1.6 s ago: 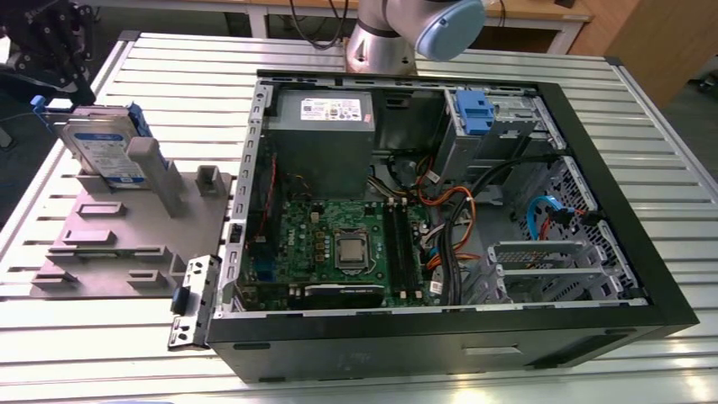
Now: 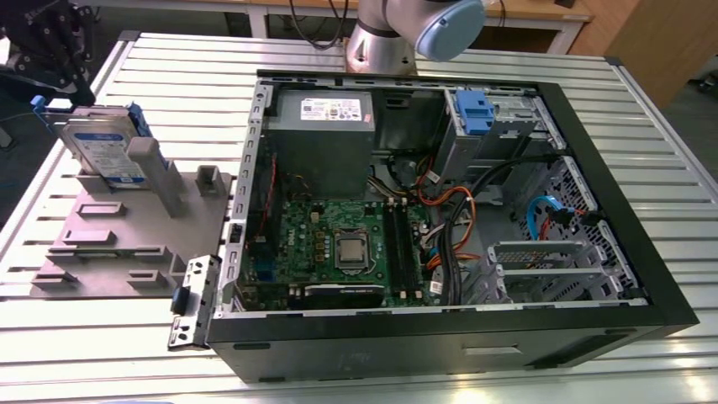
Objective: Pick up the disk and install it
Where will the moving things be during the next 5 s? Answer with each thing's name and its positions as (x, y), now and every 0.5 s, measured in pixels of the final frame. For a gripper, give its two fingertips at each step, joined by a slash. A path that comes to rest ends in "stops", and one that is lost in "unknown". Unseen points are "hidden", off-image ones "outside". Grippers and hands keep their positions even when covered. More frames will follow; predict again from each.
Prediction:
gripper: (94, 123)/(94, 123) (96, 121)/(92, 126) (101, 114)/(87, 132) (103, 108)/(82, 135) (104, 106)/(81, 136) (104, 107)/(83, 137) (105, 111)/(87, 140) (106, 115)/(91, 144) (108, 118)/(94, 147) (109, 122)/(98, 151) (112, 124)/(100, 153)

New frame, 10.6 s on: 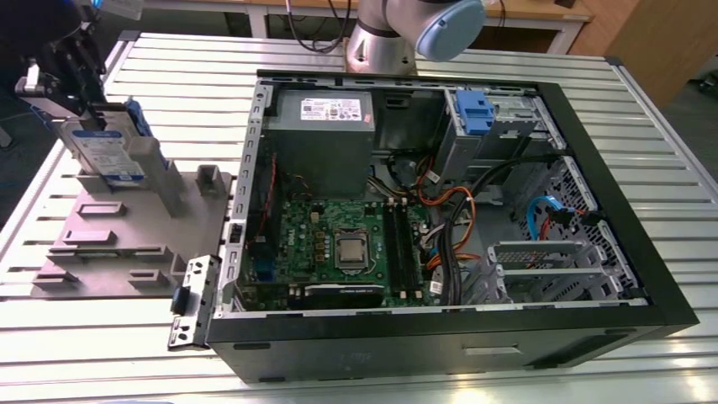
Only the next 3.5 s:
hard disk in blue caddy: (107, 143) (107, 141) (107, 141) (107, 141) (106, 140) (103, 135) (99, 130) (99, 129)
gripper: (111, 134)/(105, 147) (111, 133)/(104, 147) (111, 133)/(104, 147) (111, 133)/(104, 147) (110, 131)/(103, 145) (104, 123)/(98, 136) stops

